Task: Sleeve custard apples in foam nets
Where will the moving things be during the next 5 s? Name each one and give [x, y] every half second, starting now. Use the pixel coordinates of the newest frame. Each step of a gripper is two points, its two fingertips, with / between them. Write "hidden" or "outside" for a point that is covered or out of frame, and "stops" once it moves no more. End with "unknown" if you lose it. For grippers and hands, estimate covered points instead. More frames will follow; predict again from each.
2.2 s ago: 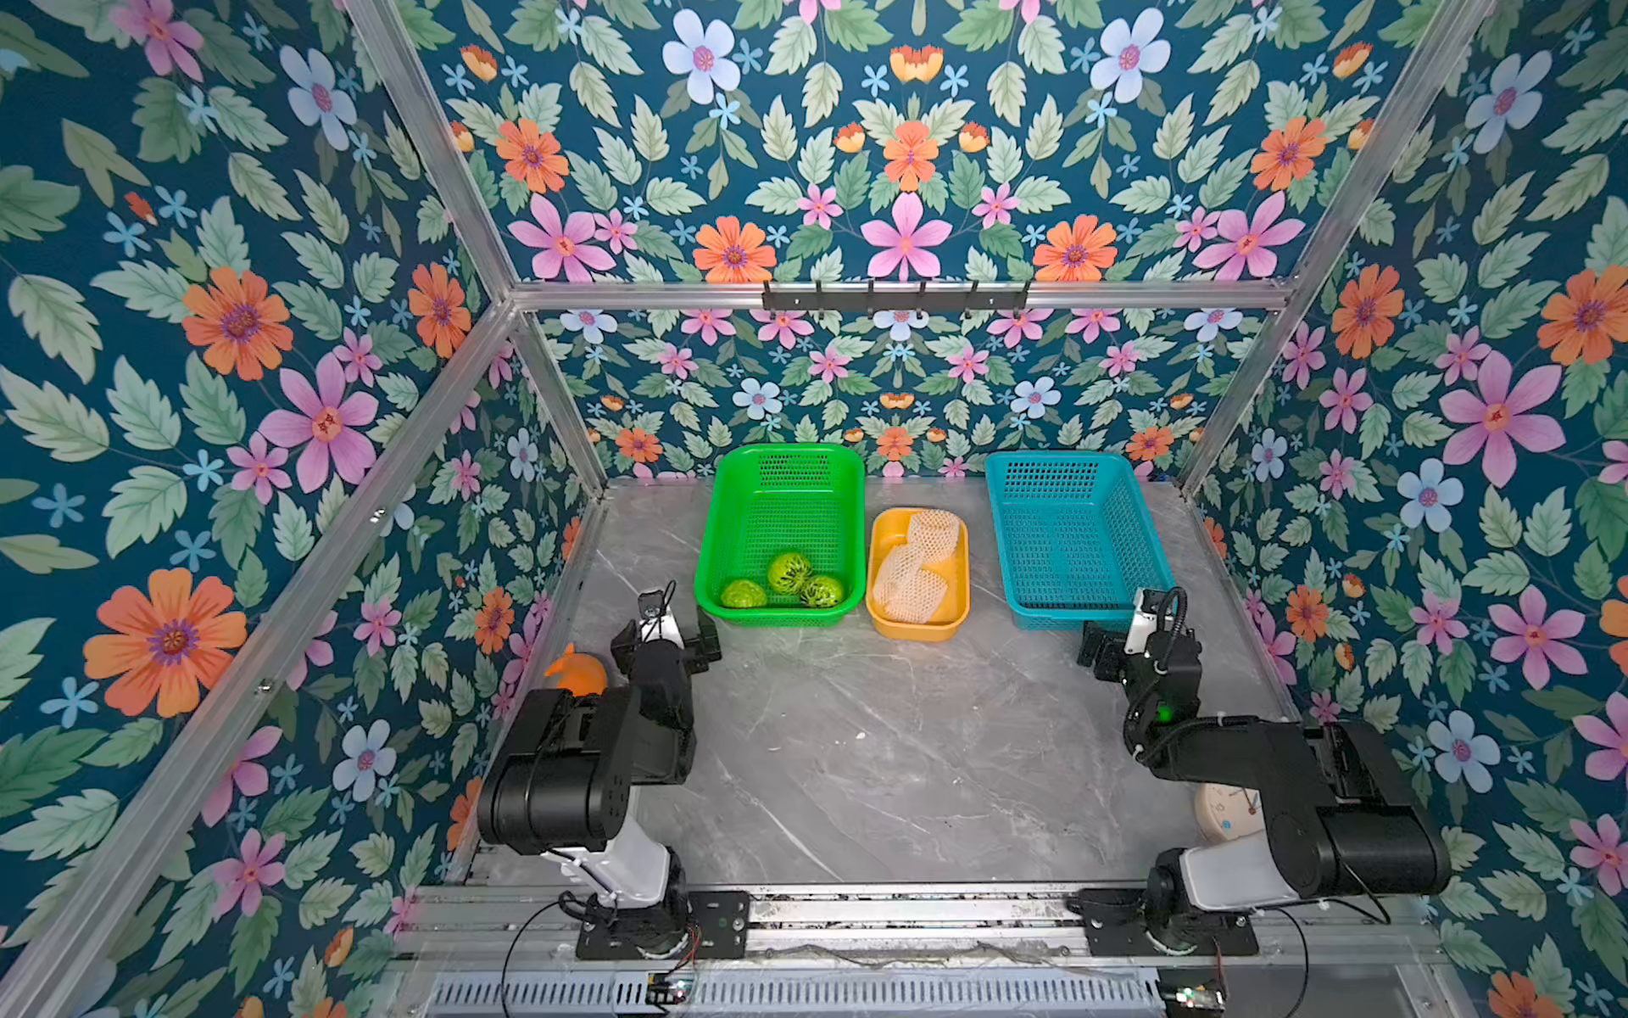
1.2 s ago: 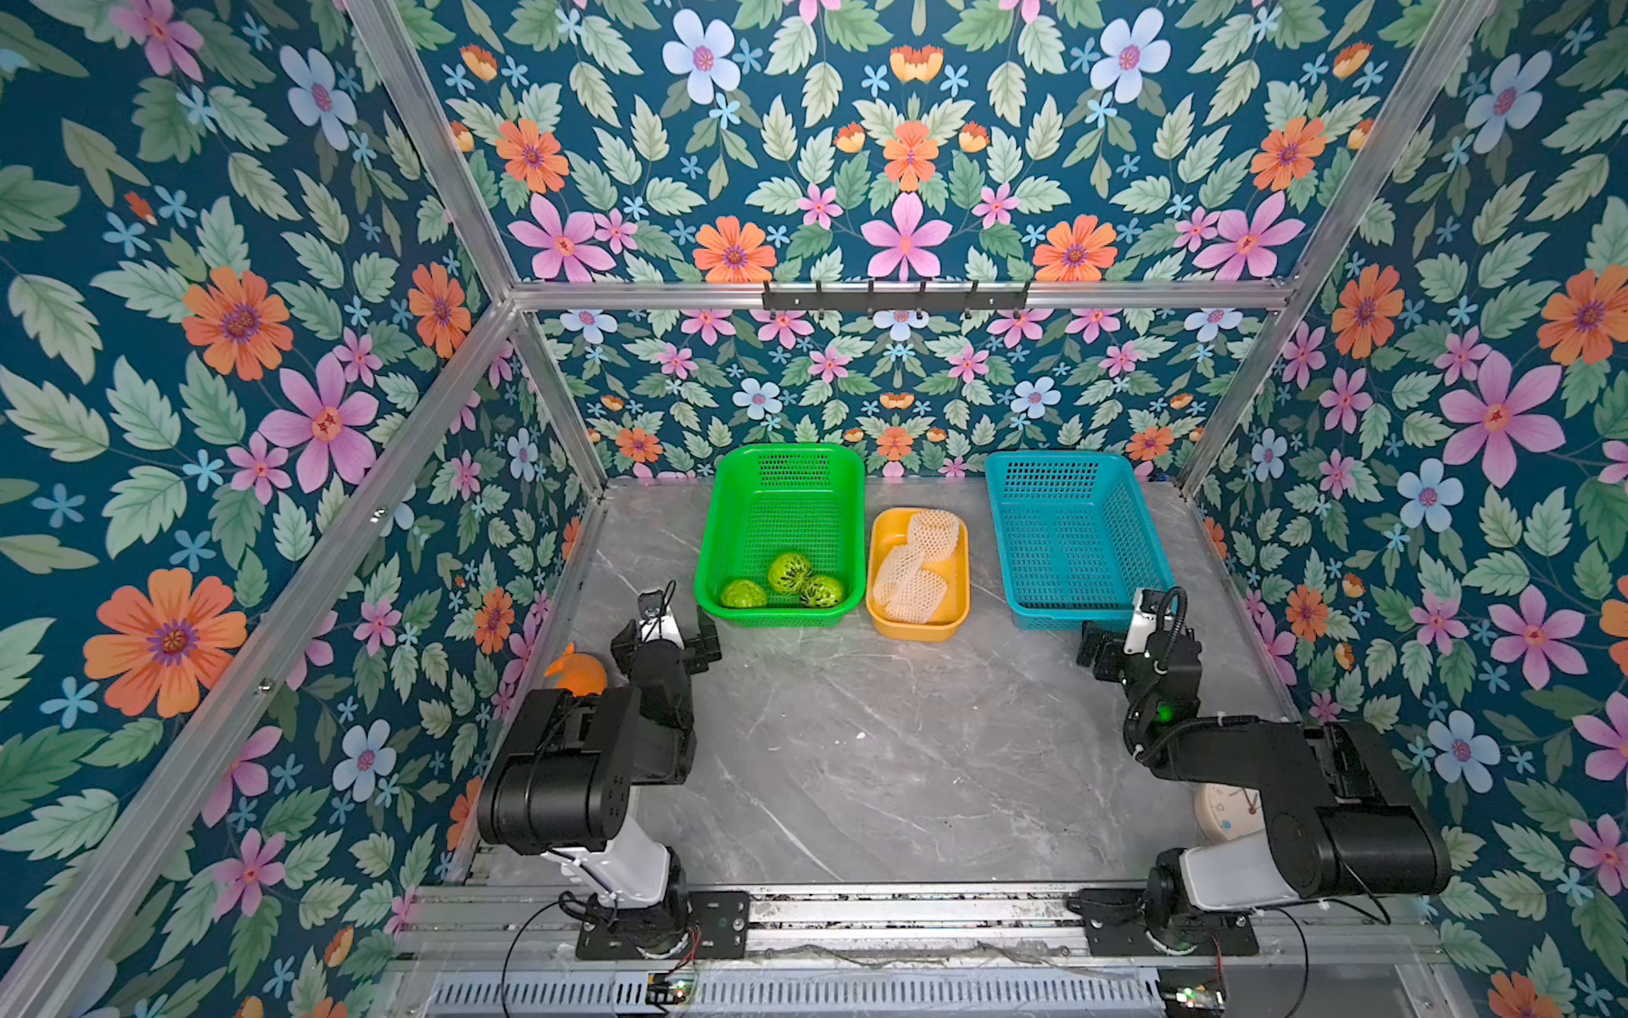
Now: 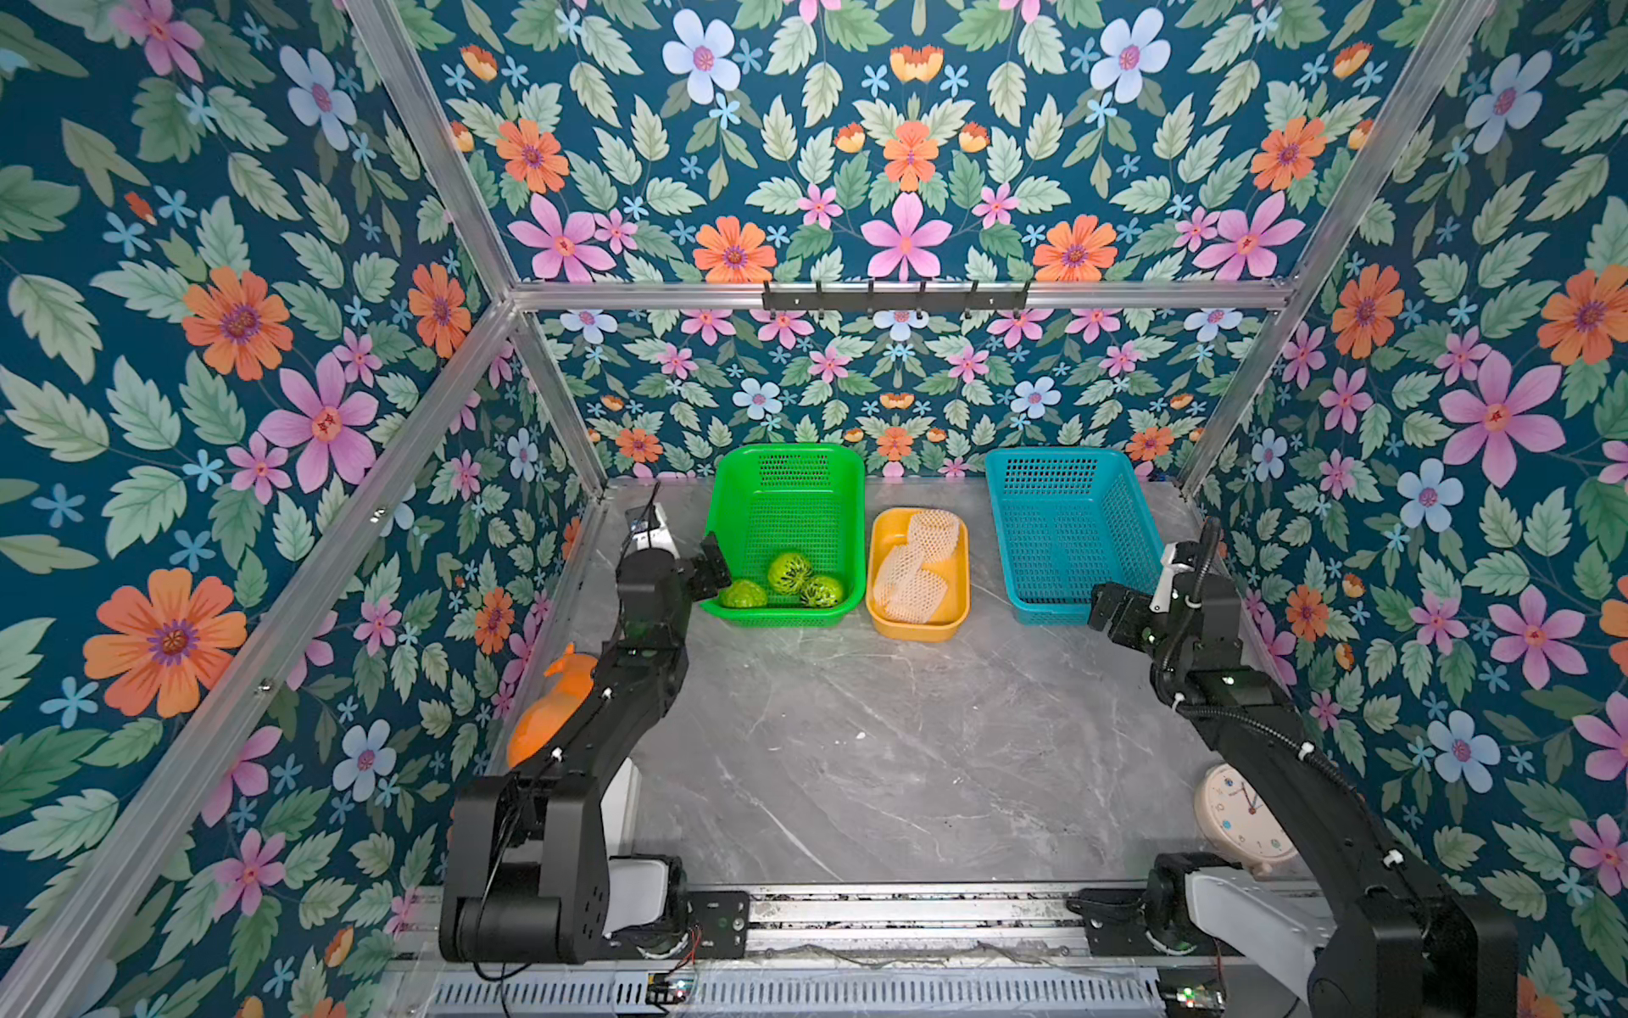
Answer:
green custard apple: [789, 573] [789, 573] [789, 573] hidden hidden hidden hidden hidden hidden [906, 730] [906, 730]
robot's left gripper: [653, 549]/[712, 535] [743, 524]/[801, 518] [756, 557]/[811, 549] [767, 571]/[816, 565] [771, 576]/[812, 570] [783, 552]/[827, 547] [882, 645]/[926, 655] [897, 705]/[939, 726] [893, 706]/[947, 734] [895, 665]/[953, 689] [806, 587]/[868, 588]
robot's right gripper: [1093, 589]/[1154, 610] [1085, 580]/[1142, 608] [1087, 590]/[1146, 617] [1089, 598]/[1149, 625] [1093, 600]/[1154, 627] [1095, 599]/[1156, 626] [1095, 605]/[1154, 635] [1096, 609]/[1155, 640] [1096, 615]/[1155, 647] [1076, 600]/[1135, 627] [981, 554]/[1024, 563]

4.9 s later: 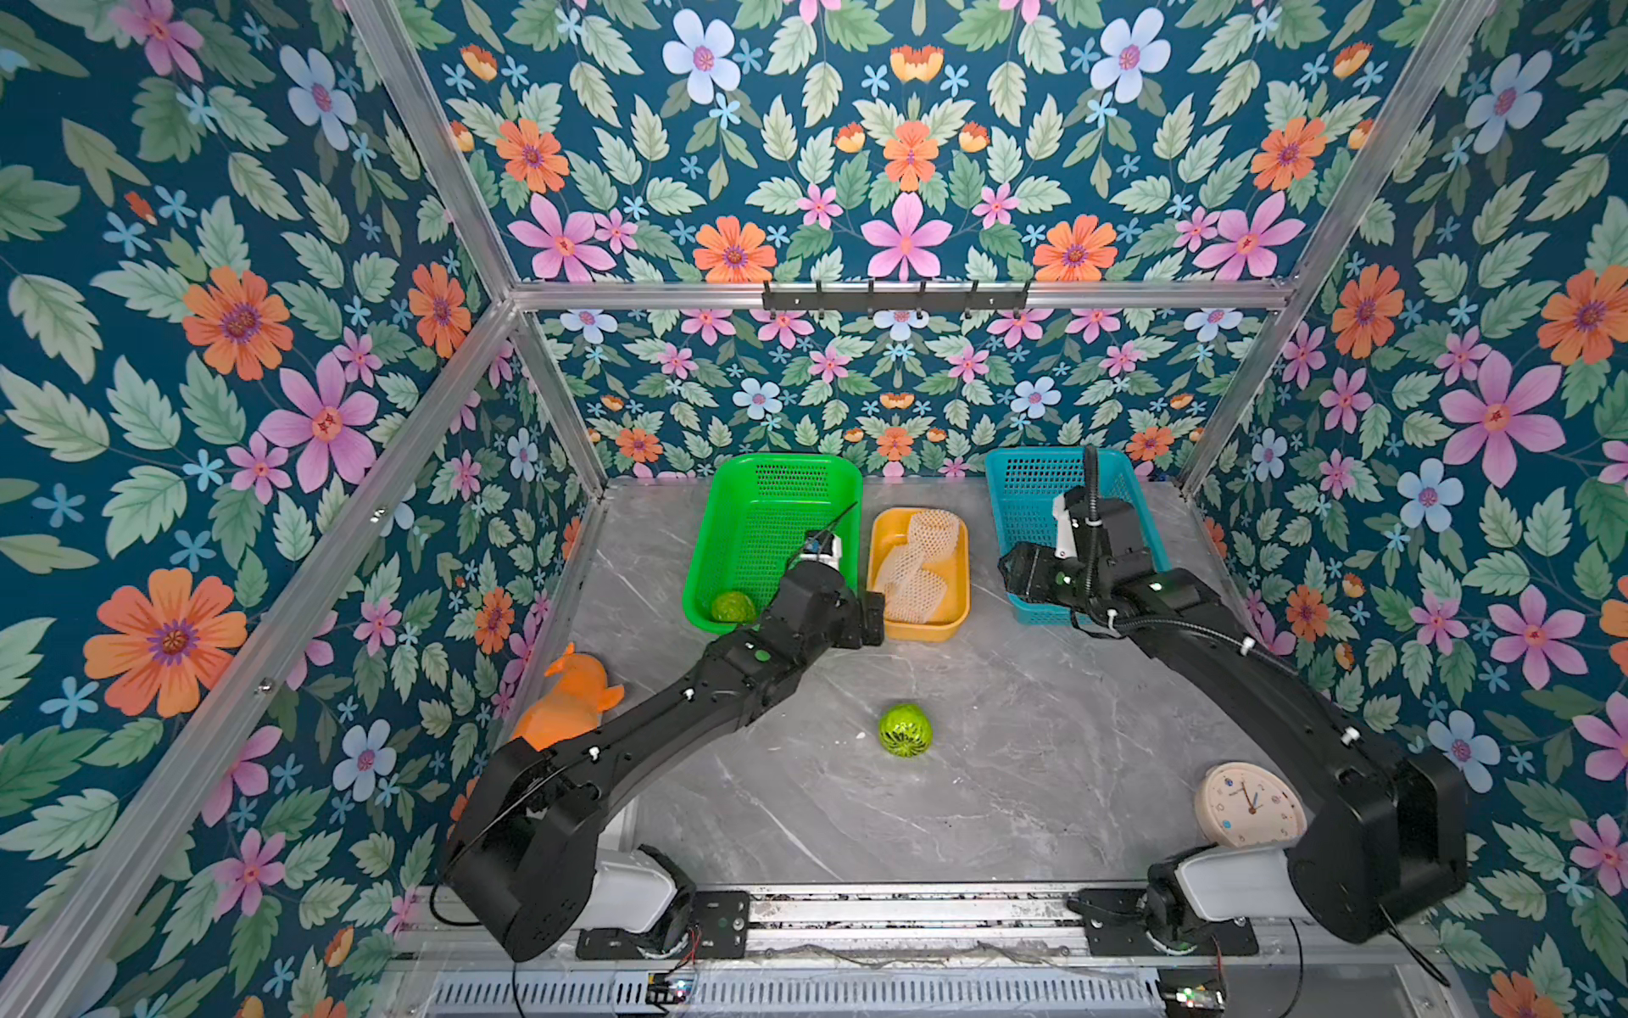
robot's left gripper: [821, 597]/[883, 601] [773, 578]/[832, 571] [770, 582]/[828, 575] [777, 584]/[834, 582] [804, 571]/[856, 586] [867, 571]/[898, 596] [906, 579]/[929, 601] [916, 587]/[935, 604] [921, 587]/[922, 588] stops
robot's right gripper: [999, 563]/[1045, 574] [923, 545]/[958, 548] [899, 560]/[930, 567] [909, 558]/[920, 563] [922, 535]/[924, 535] [944, 541]/[946, 542] [944, 563]/[946, 564] [945, 566]/[946, 567] [934, 561]/[965, 572] [932, 587]/[965, 589] [928, 578]/[945, 578]

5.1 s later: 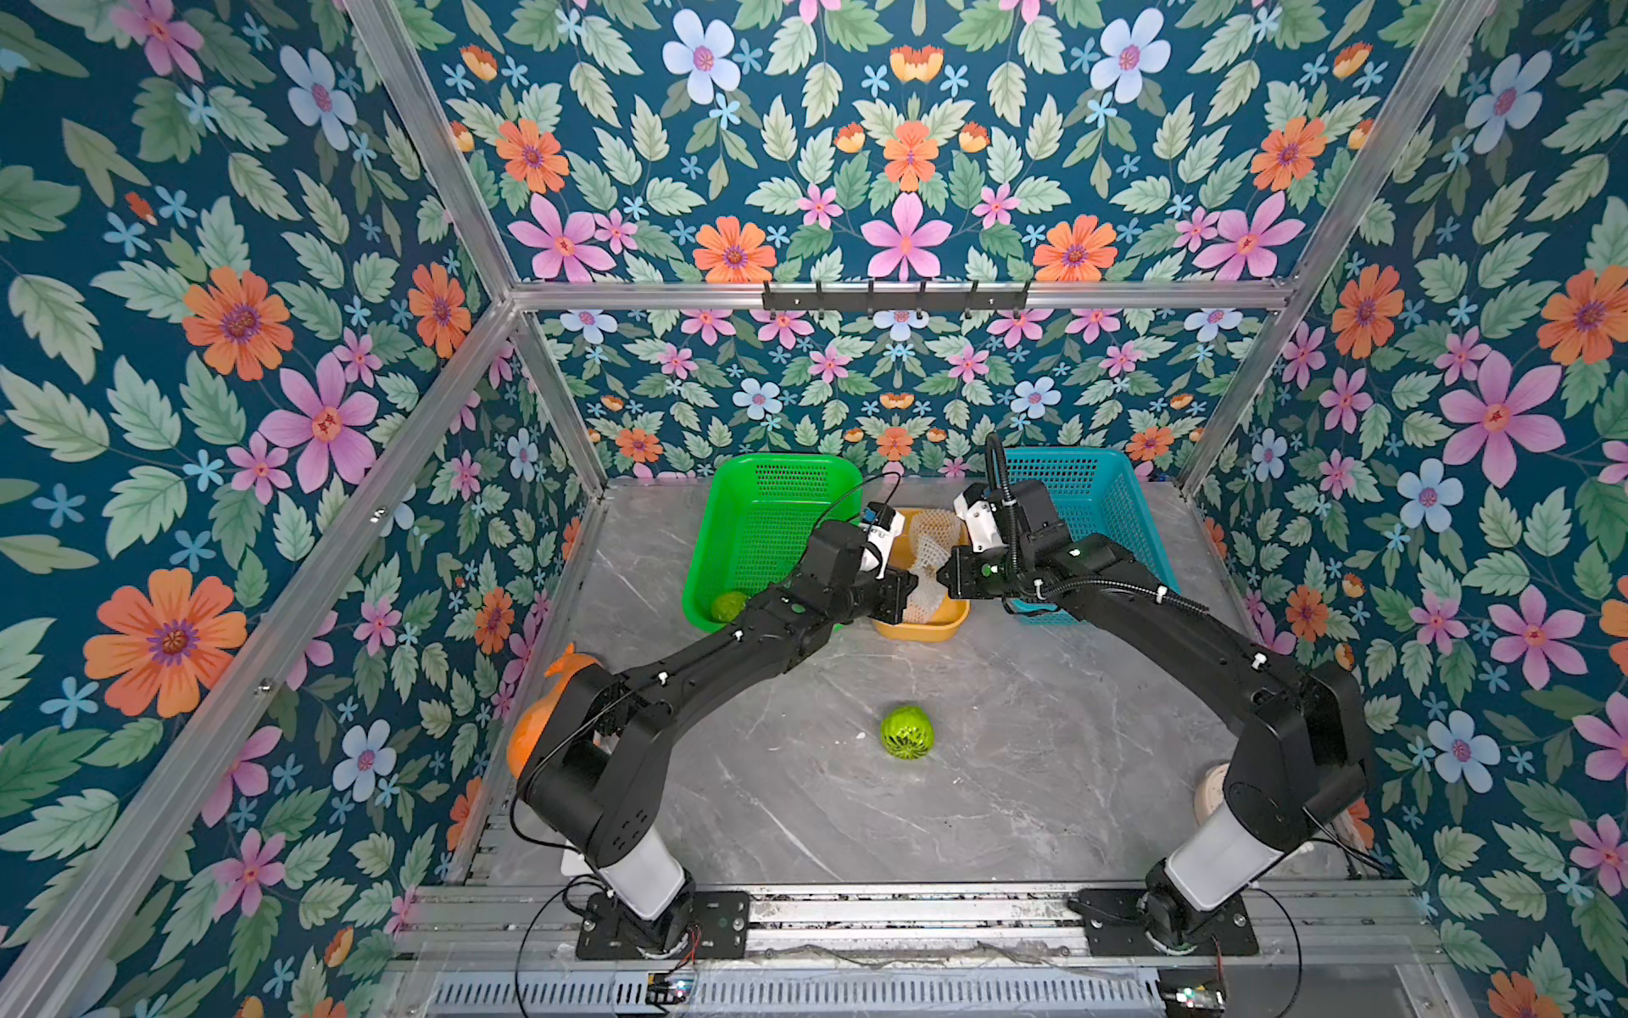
white foam net: [926, 580] [924, 578] [917, 585] [912, 596] [917, 610] [923, 615] [932, 627] [927, 647] [912, 668] [908, 688] [905, 705]
robot's left gripper: [915, 579]/[916, 580] [889, 576]/[890, 577] [887, 585]/[889, 585] [887, 602]/[889, 603] [898, 607]/[899, 608] [903, 610]/[905, 611] [863, 630]/[911, 659] [850, 683]/[869, 688] [859, 751]/[860, 751] stops
robot's right gripper: [938, 576]/[941, 576] [955, 588]/[957, 588] [928, 591]/[955, 591] [926, 568]/[964, 573] [923, 577]/[956, 590] [928, 588]/[933, 591] [949, 600]/[950, 601] [942, 620]/[944, 620] [911, 640]/[913, 639] [913, 672]/[915, 671] [913, 696]/[915, 695]

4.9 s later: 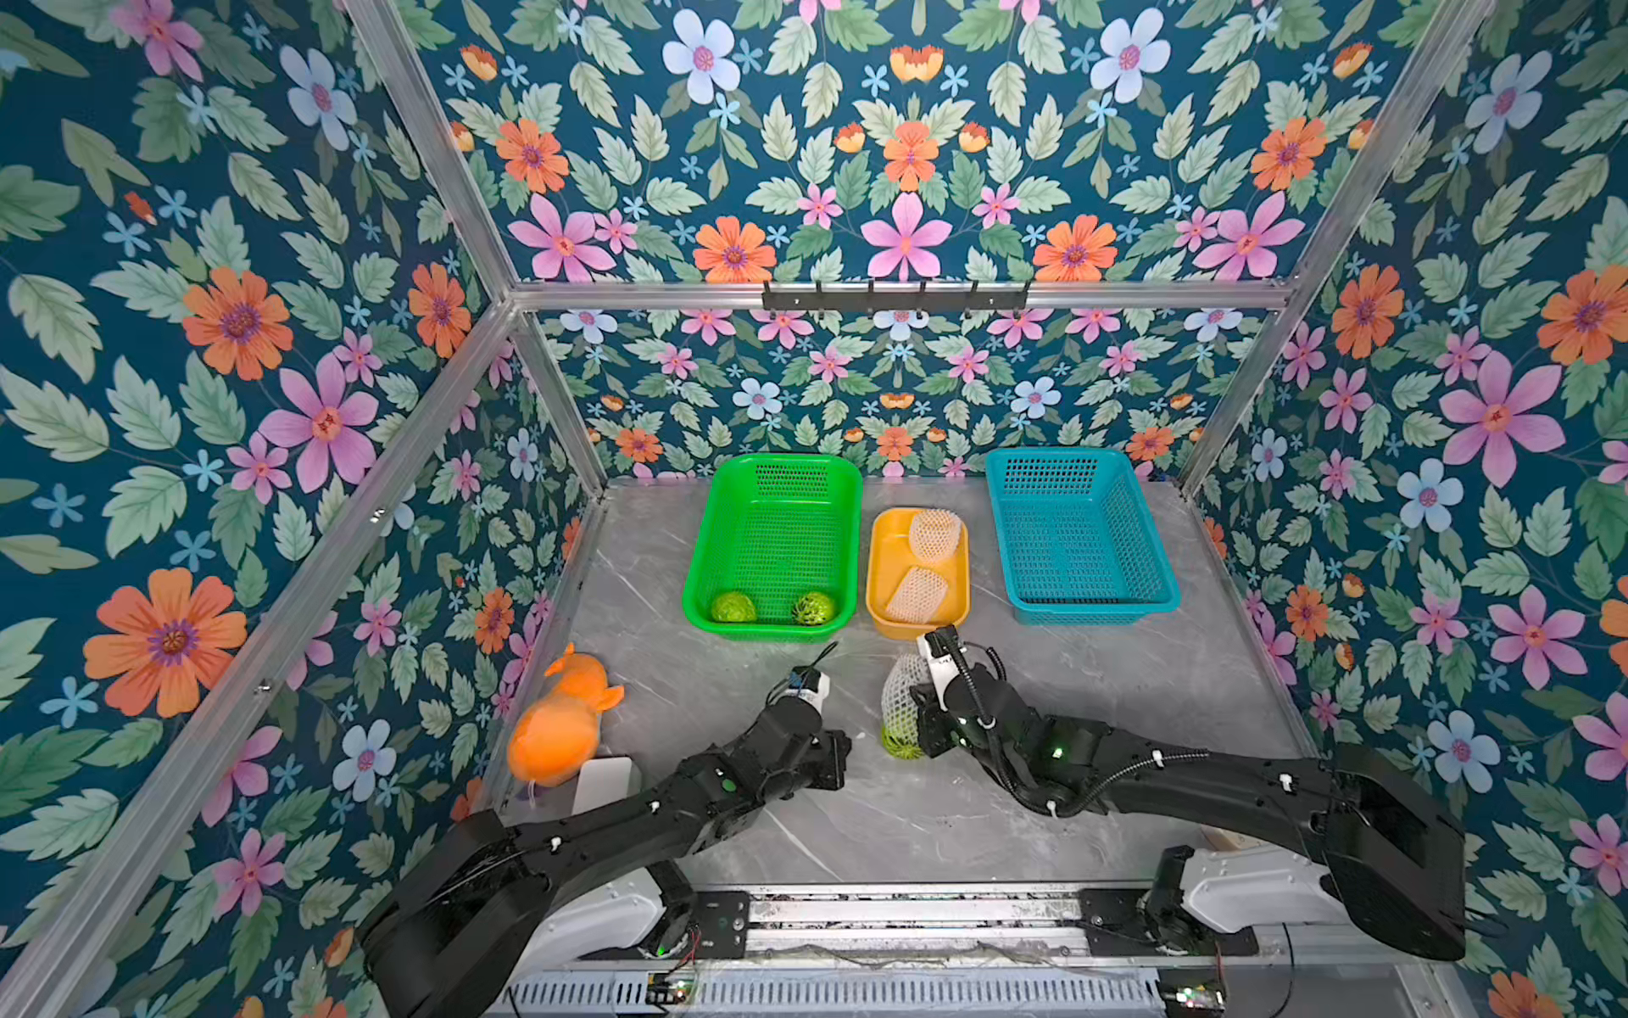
robot's left gripper: [847, 745]/[848, 745] [850, 741]/[851, 741] [849, 740]/[850, 740] [849, 733]/[850, 733] [850, 725]/[851, 726] [843, 722]/[856, 722] stops
robot's right gripper: [912, 692]/[915, 691] [912, 706]/[914, 705] [913, 721]/[915, 720] [898, 730]/[931, 716] [890, 737]/[933, 717] [894, 729]/[937, 710] [931, 709]/[968, 698] [918, 706]/[949, 697] [900, 721]/[926, 713] [892, 716]/[934, 701] [913, 706]/[948, 696]

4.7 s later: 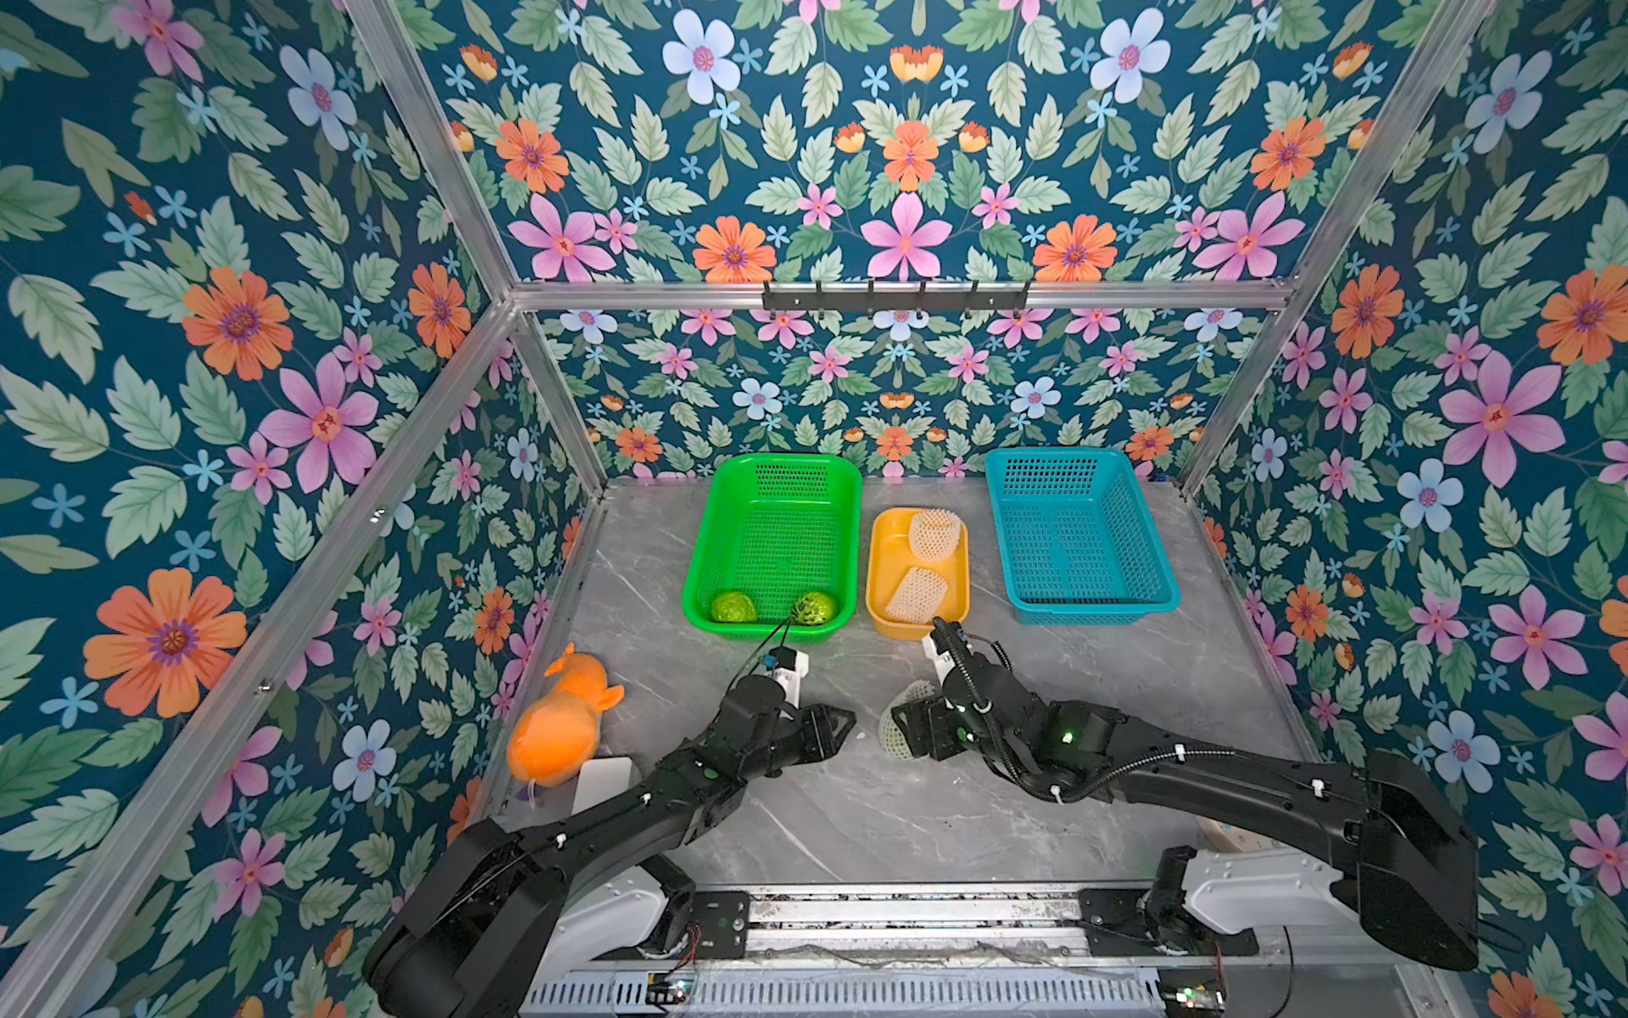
green custard apple: [911, 728] [909, 726] [907, 723] [900, 705] stops
robot's left gripper: [836, 721]/[854, 718] [851, 716]/[865, 713] [833, 701]/[848, 698] [830, 704]/[846, 700] [829, 697]/[852, 694] [829, 691]/[852, 687] stops
robot's right gripper: [893, 715]/[941, 698] [920, 741]/[948, 730] [910, 744]/[919, 741] [893, 709]/[903, 706] [897, 730]/[932, 714] [882, 712]/[937, 689] [879, 707]/[925, 688] [870, 707]/[918, 687] [873, 715]/[928, 691] [873, 715]/[930, 692] [873, 698]/[929, 678]

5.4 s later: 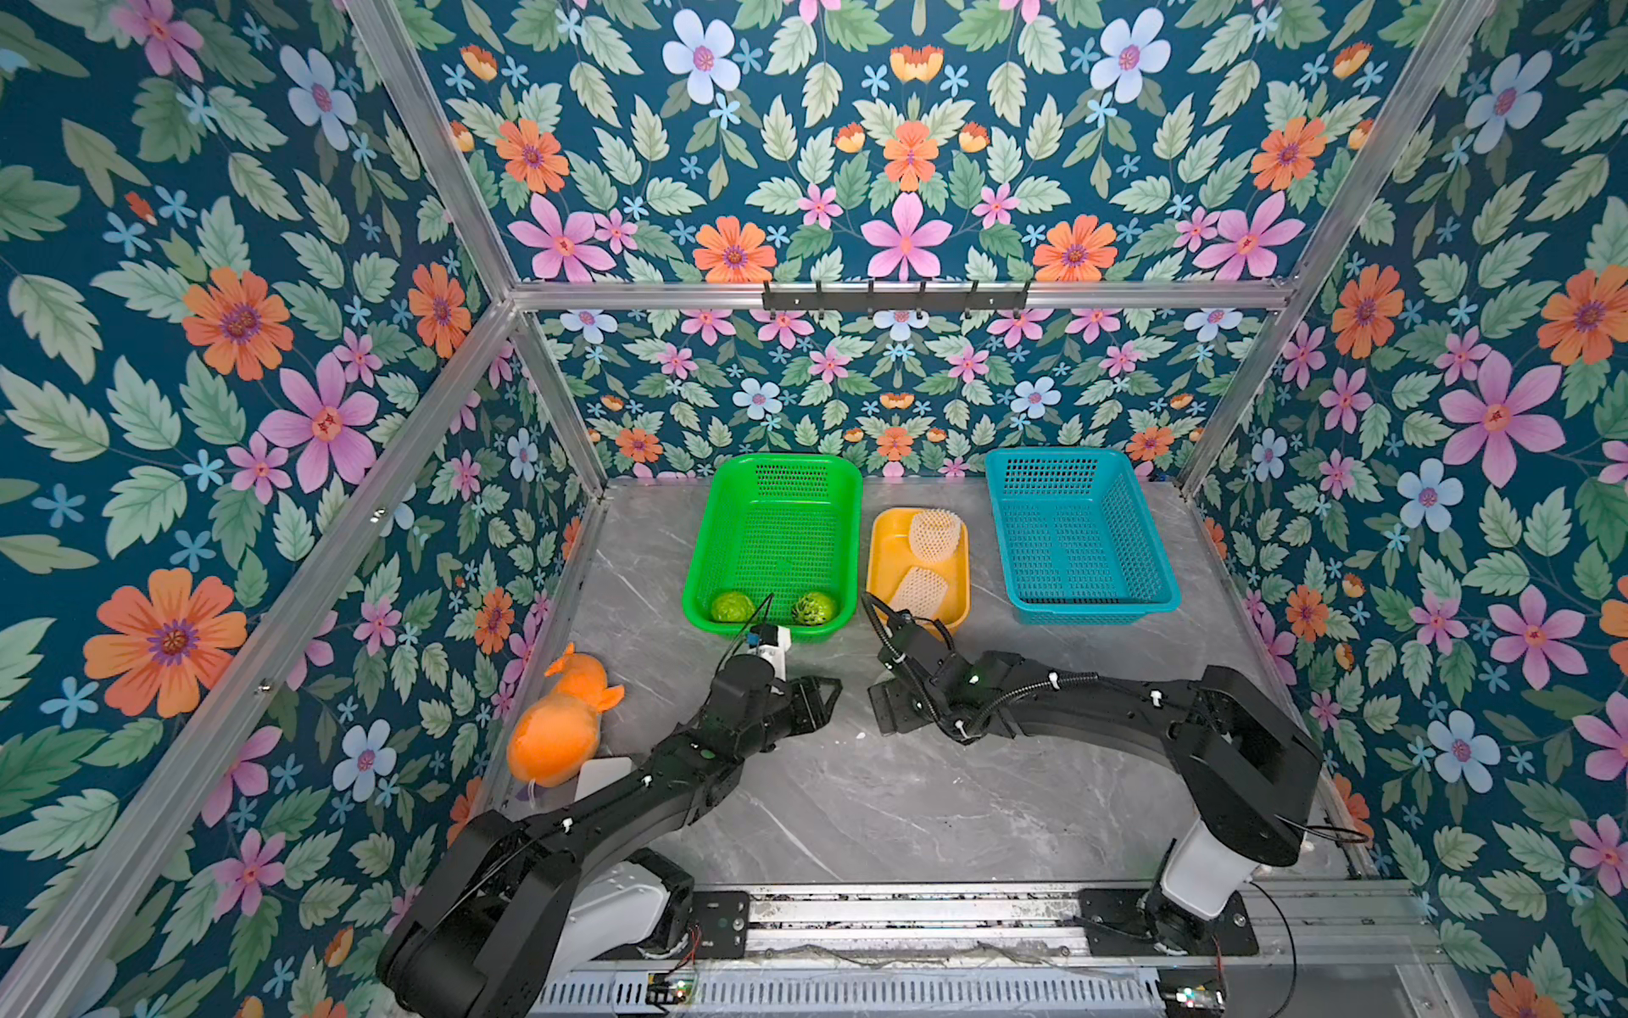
green custard apple: hidden hidden hidden hidden [900, 690] [902, 690] [903, 688] [904, 677] [906, 660] [910, 639] [916, 608]
white foam net: hidden hidden hidden hidden [900, 695] [902, 695] [901, 693] [903, 683] [907, 667] [912, 645] [918, 608]
robot's left gripper: [817, 689]/[839, 684] [815, 691]/[837, 686] [814, 691]/[836, 686] [803, 683]/[853, 683] [848, 679]/[896, 708] [877, 676]/[922, 717] [879, 668]/[921, 708] [883, 675]/[920, 711] [895, 664]/[929, 694] [918, 645]/[942, 656] [925, 611]/[924, 588]
robot's right gripper: [876, 705]/[929, 686] [874, 715]/[927, 697] [869, 709]/[927, 690] [878, 693]/[937, 678] [951, 658]/[1013, 656] [962, 668]/[1023, 669] [959, 671]/[1020, 671] [954, 670]/[1015, 670] [954, 669]/[1014, 670] [1010, 651]/[1073, 662] [1002, 649]/[1063, 653]

